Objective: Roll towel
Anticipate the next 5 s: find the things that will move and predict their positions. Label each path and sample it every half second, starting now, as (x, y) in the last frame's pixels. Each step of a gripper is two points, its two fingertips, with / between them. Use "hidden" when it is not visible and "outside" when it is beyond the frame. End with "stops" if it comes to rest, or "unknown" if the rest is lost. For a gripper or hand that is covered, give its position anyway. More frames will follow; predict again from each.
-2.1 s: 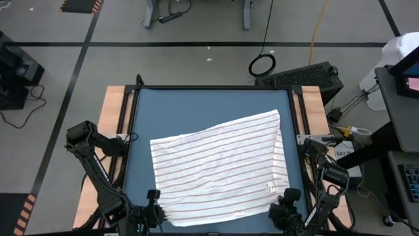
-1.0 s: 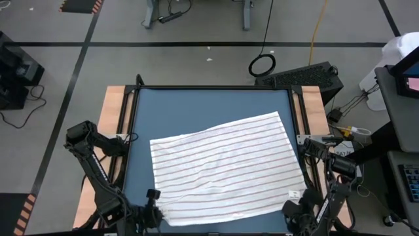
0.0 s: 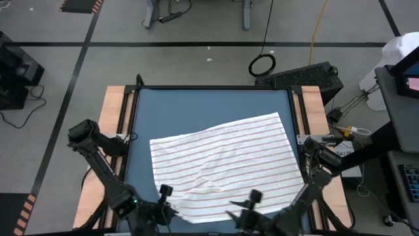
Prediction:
white striped towel: (229, 170) (230, 169) (231, 168) (231, 168) (231, 168) (231, 168) (232, 168) (233, 168) (235, 168) (237, 168) (239, 168)
robot's left gripper: (179, 214)/(179, 214) (188, 209)/(188, 209) (196, 205)/(196, 206) (196, 206)/(196, 206) (197, 206)/(196, 207) (197, 206)/(196, 206) (193, 193)/(190, 205) (168, 169)/(168, 182) (158, 161)/(156, 173) (164, 157)/(163, 162) (164, 159)/(164, 161)
robot's right gripper: (225, 209)/(228, 201) (204, 225)/(206, 214) (199, 221)/(202, 208) (194, 214)/(197, 202) (192, 211)/(194, 202) (194, 204)/(194, 204) (205, 208)/(205, 207) (211, 207)/(211, 207) (222, 206)/(222, 206) (225, 203)/(225, 203) (234, 196)/(234, 196)

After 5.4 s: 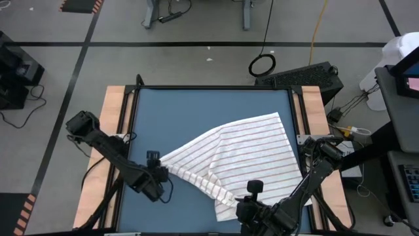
white striped towel: (241, 168) (242, 167) (244, 167) (245, 167) (245, 167) (245, 167) (245, 167) (244, 168) (244, 168) (244, 168) (243, 145)
robot's left gripper: (161, 165)/(160, 173) (160, 159)/(161, 169) (166, 149)/(168, 157) (172, 151)/(171, 161) (171, 150)/(169, 158) (173, 150)/(171, 155) (172, 152)/(172, 153) (170, 162)/(170, 163) (170, 166)/(170, 166) (170, 166)/(170, 166) (180, 136)/(180, 137)
robot's right gripper: (236, 198)/(236, 198) (241, 193)/(241, 193) (243, 190)/(243, 190) (246, 186)/(246, 186) (246, 186)/(246, 186) (246, 186)/(246, 186) (245, 190)/(245, 190) (245, 203)/(245, 203) (244, 210)/(245, 203) (243, 209)/(243, 206) (249, 166)/(249, 166)

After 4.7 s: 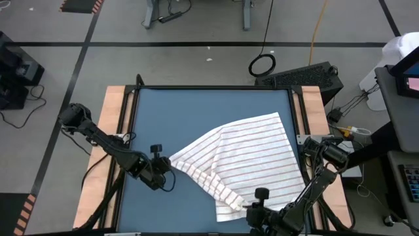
white striped towel: (244, 168) (242, 130) (238, 94) (223, 76) (204, 103) (197, 128) (209, 115) (204, 80) (187, 98) (195, 142) (199, 154)
robot's left gripper: (171, 164)/(171, 164) (187, 116)/(187, 116) (157, 31)/(158, 32) (144, 27)/(144, 28) (135, 87)/(135, 88) (129, 95)/(129, 96) (165, 83)/(166, 84) (135, 24)/(136, 25) (97, 89)/(96, 90) (126, 112)/(126, 113) (133, 120)/(133, 121)
robot's right gripper: (243, 204)/(243, 204) (253, 136)/(253, 136) (299, 63)/(299, 63) (282, 45)/(282, 45) (260, 86)/(260, 86) (247, 109)/(247, 109) (253, 56)/(253, 56) (275, 18)/(275, 18) (287, 87)/(287, 86) (268, 146)/(268, 146) (262, 156)/(262, 156)

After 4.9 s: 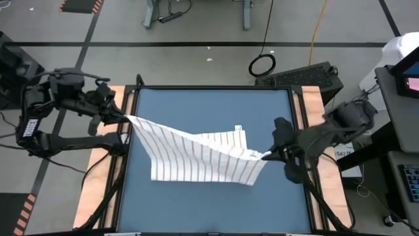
white striped towel: (199, 153) (198, 153) (194, 152) (195, 156) (200, 159) (206, 164) (207, 175) stops
robot's left gripper: (133, 119)/(132, 119) (129, 121)/(129, 122) (127, 117)/(127, 117) (129, 120)/(128, 120) (159, 110)/(159, 110) (156, 156)/(156, 156) (152, 206)/(152, 207) (150, 199)/(151, 200) (147, 183)/(148, 183) (142, 202)/(143, 203) (132, 200)/(133, 201)
robot's right gripper: (263, 158)/(263, 158) (256, 141)/(256, 141) (251, 143)/(251, 143) (254, 188)/(254, 188) (262, 188)/(262, 188) (277, 188)/(277, 188) (286, 209)/(286, 209) (273, 202)/(273, 202) (261, 172)/(261, 172) (270, 185)/(270, 185) (273, 183)/(273, 183)

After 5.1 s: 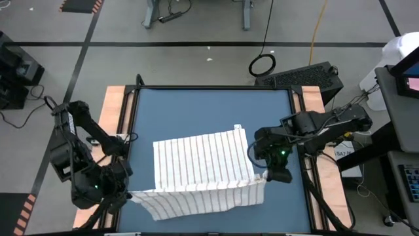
robot's left gripper: (130, 197)/(130, 198) (135, 193)/(135, 193) (132, 200)/(132, 200) (140, 185)/(140, 186) (143, 180)/(143, 180) (146, 175)/(146, 175) (147, 164)/(148, 164) (148, 157)/(148, 157) (148, 152)/(149, 152) (149, 150)/(150, 150) (150, 148)/(151, 149)
robot's right gripper: (270, 181)/(270, 181) (263, 177)/(263, 177) (265, 182)/(265, 182) (255, 159)/(255, 159) (249, 148)/(249, 148) (247, 141)/(247, 141) (246, 140)/(246, 140) (245, 134)/(245, 134) (246, 131)/(246, 131) stops

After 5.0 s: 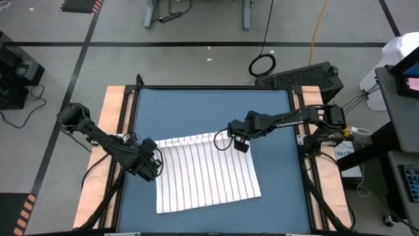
robot's left gripper: (150, 148)/(151, 149) (152, 145)/(153, 146) (147, 143)/(151, 146) (143, 145)/(149, 151) (155, 135)/(158, 138) (166, 143)/(169, 145) (187, 141)/(189, 142) (199, 144)/(200, 146) (195, 140)/(197, 142) (198, 144)/(200, 146) (195, 143)/(196, 145)
robot's right gripper: (244, 132)/(244, 131) (247, 131)/(249, 127) (250, 129)/(252, 125) (248, 132)/(250, 128) (234, 135)/(236, 131) (235, 136)/(235, 136) (245, 128)/(245, 128) (245, 131)/(245, 131) (234, 132)/(234, 132) stops

